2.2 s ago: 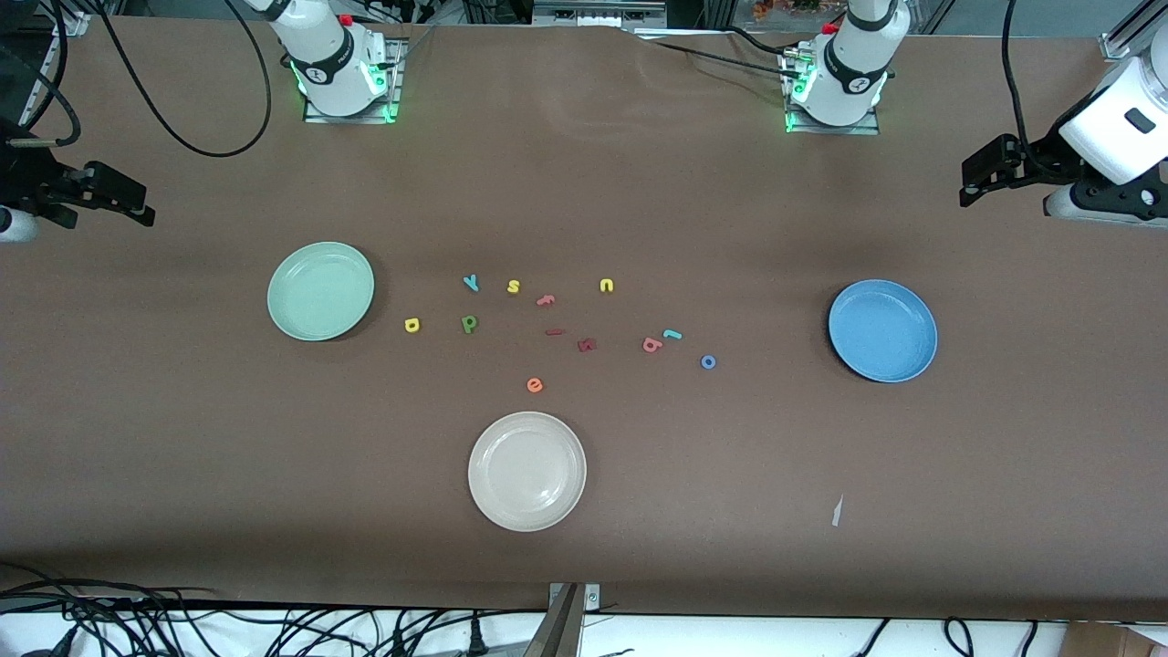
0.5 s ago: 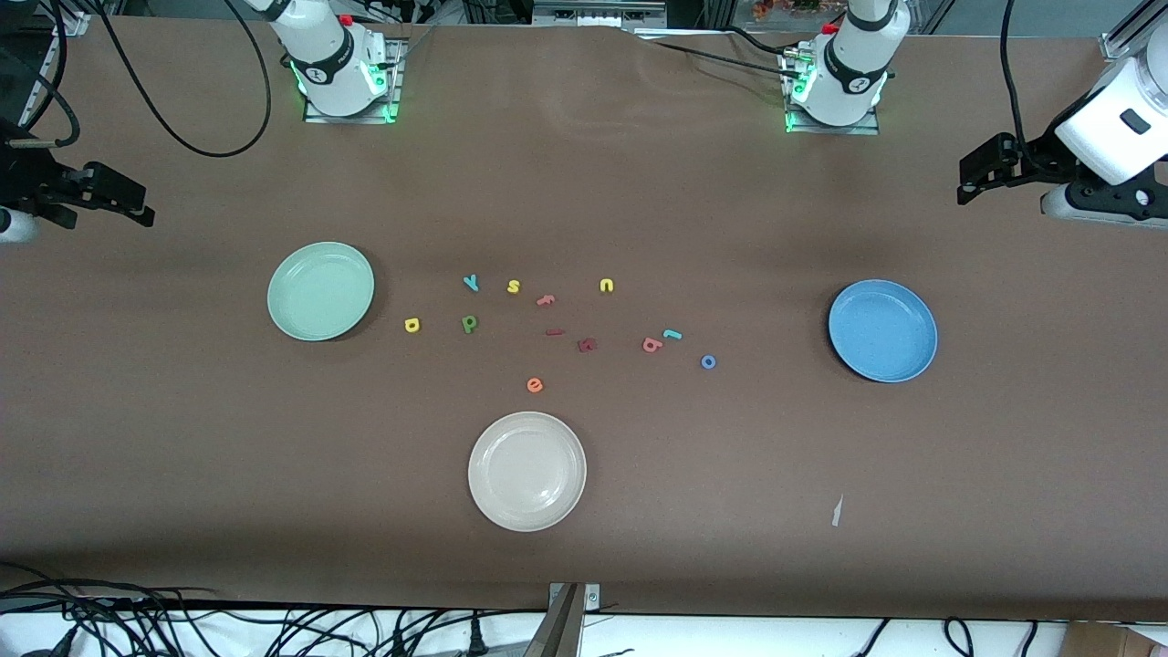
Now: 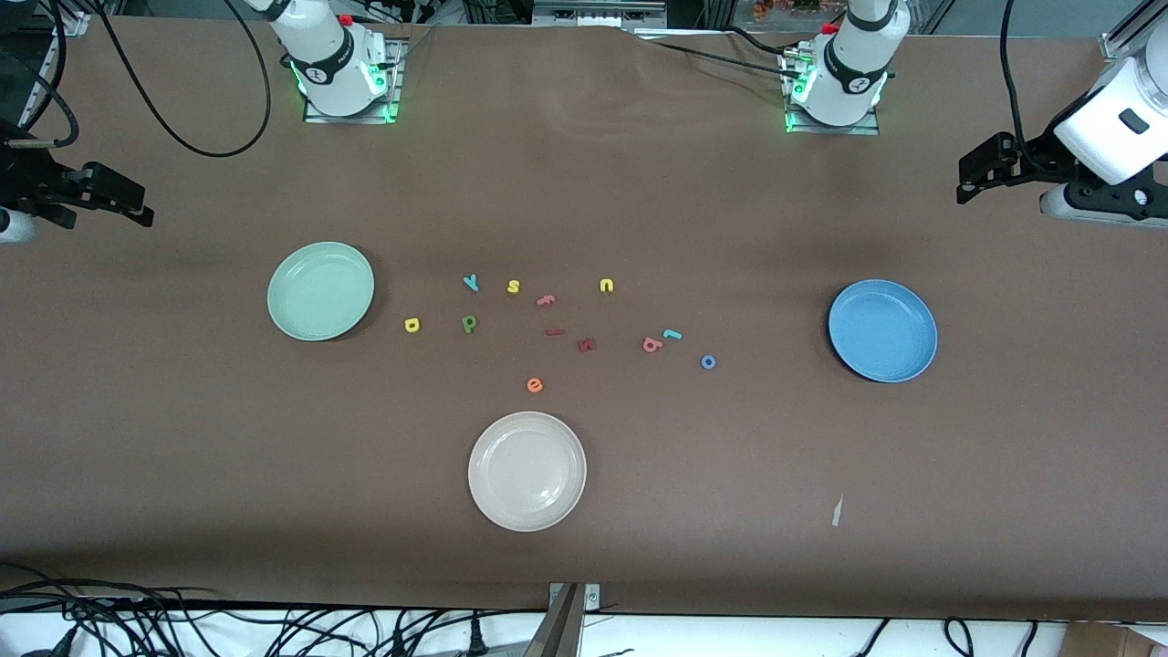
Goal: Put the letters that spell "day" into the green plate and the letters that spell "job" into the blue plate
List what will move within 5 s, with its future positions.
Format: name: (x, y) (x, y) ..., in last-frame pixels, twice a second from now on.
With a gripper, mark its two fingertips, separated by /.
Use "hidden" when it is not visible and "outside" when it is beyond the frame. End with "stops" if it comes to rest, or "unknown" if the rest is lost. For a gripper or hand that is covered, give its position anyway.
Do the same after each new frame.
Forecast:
robot's left gripper: (960, 196)/(1036, 204) (946, 195)/(1020, 205) (877, 239)/(941, 254) (819, 289)/(877, 306) (732, 340)/(785, 351) (693, 369)/(742, 378) (688, 353)/(733, 361) (688, 346)/(731, 354) (696, 350)/(719, 354) (696, 350)/(715, 354) (703, 353)/(704, 354)
robot's right gripper: (77, 222)/(148, 220) (76, 222)/(148, 220) (74, 222)/(146, 220) (74, 222)/(145, 220) (73, 221)/(144, 221) (100, 240)/(168, 238) (211, 291)/(271, 286) (306, 321)/(361, 310) (347, 334)/(391, 327) (381, 326)/(417, 321) (390, 326)/(420, 321)

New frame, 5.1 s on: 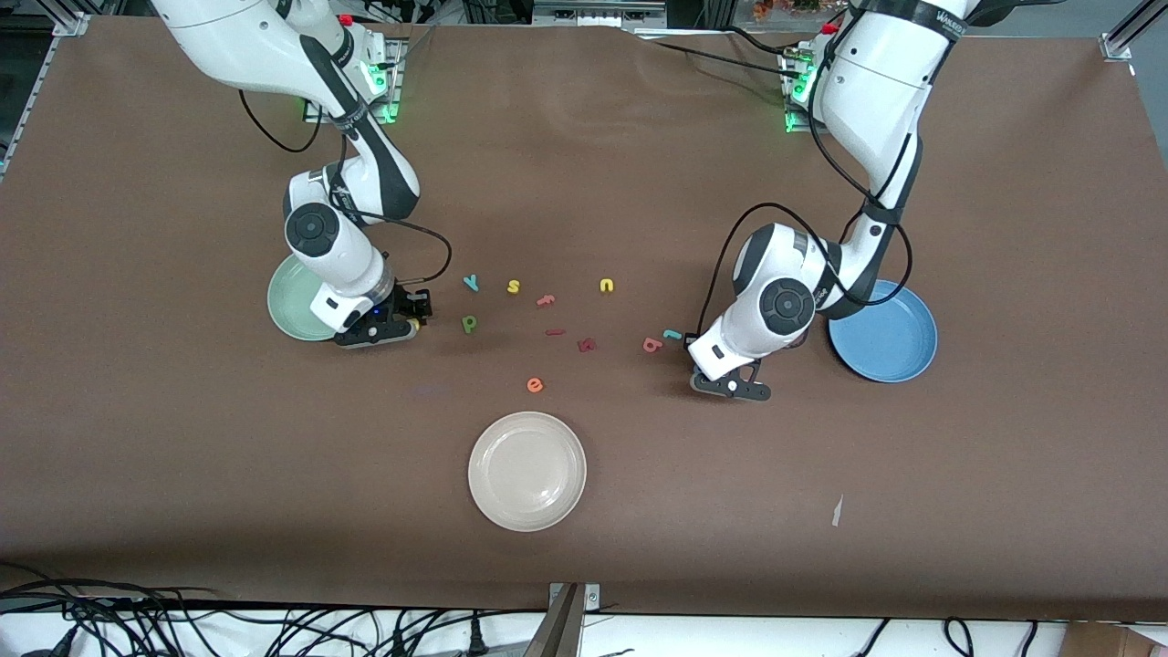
yellow letter a: (412, 325) hidden hidden hidden hidden (334, 290) stops
robot's left gripper: (702, 355)/(710, 357) (690, 355)/(723, 361) (681, 358)/(713, 365) (678, 359)/(710, 366) (679, 360)/(710, 366) (689, 363)/(707, 368) (694, 366)/(707, 369) (747, 357)/(761, 360) (844, 336)/(858, 340) (854, 322)/(883, 333) (801, 319)/(834, 335)
robot's right gripper: (392, 327)/(421, 322) (398, 328)/(419, 324) (395, 330)/(408, 328) (326, 309)/(340, 306) (309, 290)/(338, 285) (365, 288)/(414, 287) (436, 267)/(477, 286) (460, 262)/(487, 290) (462, 267)/(482, 289) (464, 272)/(481, 290) (469, 280)/(476, 286)

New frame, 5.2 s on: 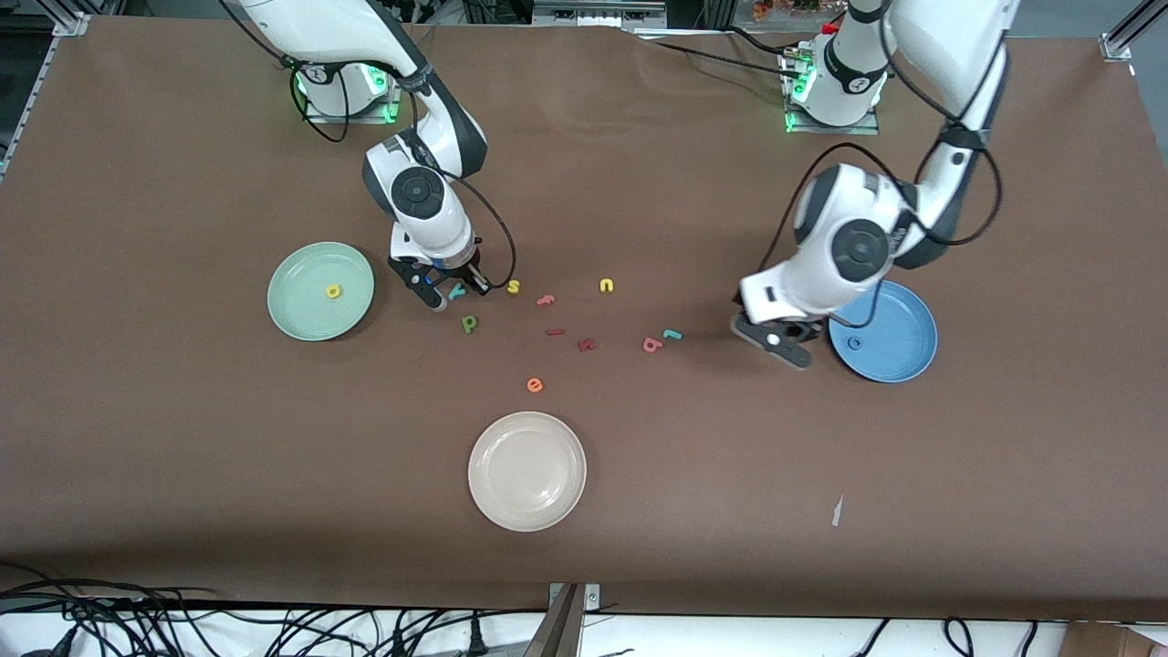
teal letter y: (458, 288) (432, 287) (418, 287) hidden hidden (308, 308) hidden (308, 308) stops
teal letter j: (672, 334) hidden hidden hidden hidden hidden hidden hidden hidden hidden (865, 354)
robot's left gripper: (746, 311)/(779, 331) (675, 303)/(708, 327) (661, 304)/(690, 331) (659, 308)/(688, 335) (659, 312)/(684, 336) (662, 320)/(677, 335) (667, 327)/(671, 330) (681, 337)/(686, 341) (784, 350)/(789, 353) (866, 342)/(871, 346) (870, 332)/(888, 343)
robot's right gripper: (470, 282)/(476, 288) (445, 279)/(470, 305) (444, 288)/(458, 302) (446, 291)/(450, 295) (379, 291)/(385, 294) (302, 284)/(327, 290) (359, 282)/(407, 298) (418, 318)/(465, 328) (458, 320)/(497, 324) (456, 319)/(490, 321) (465, 320)/(478, 321)

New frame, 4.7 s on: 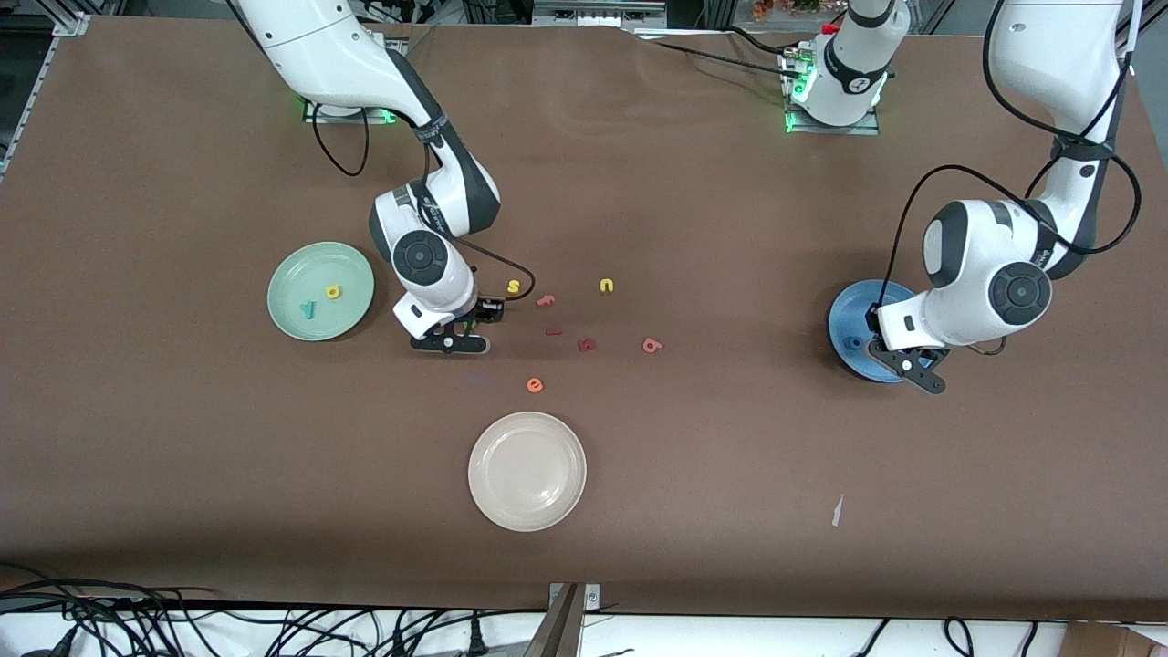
green letter d: (469, 323) (462, 323) (386, 304) hidden (327, 263) stops
robot's left gripper: (876, 337)/(882, 341) (865, 328)/(891, 345) (775, 324)/(809, 345) (691, 326)/(727, 345) (648, 331)/(683, 348) (637, 329)/(670, 348) (633, 330)/(666, 348) (637, 333)/(663, 347) (642, 338)/(659, 347) (648, 344)/(664, 352) (683, 355)/(700, 363)
robot's right gripper: (457, 318)/(487, 320) (457, 321)/(470, 321) (370, 295)/(384, 295) (319, 272)/(362, 271) (306, 293)/(361, 291) (251, 271)/(315, 270) (163, 222)/(232, 222) (33, 169)/(114, 174) (94, 208)/(164, 212) stops

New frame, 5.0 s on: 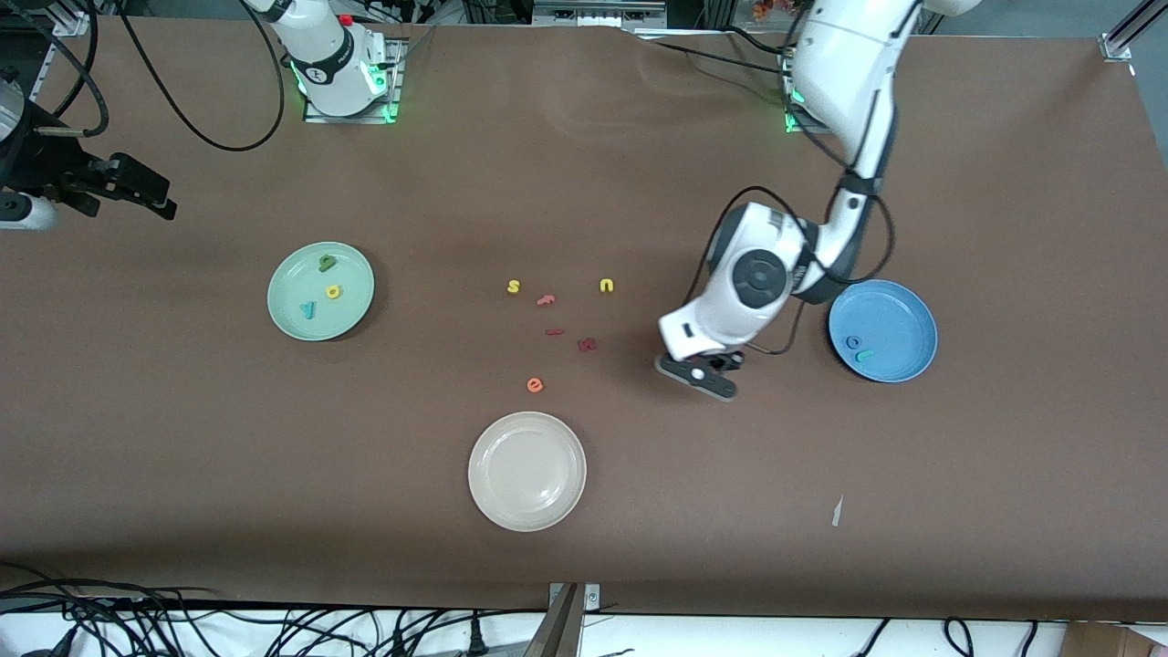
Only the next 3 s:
robot's left gripper: (680, 355)/(697, 363) (799, 351)/(818, 358) (872, 328)/(890, 336) (875, 313)/(915, 333) (897, 290)/(951, 313) (925, 254)/(991, 279) (968, 230)/(1043, 256)

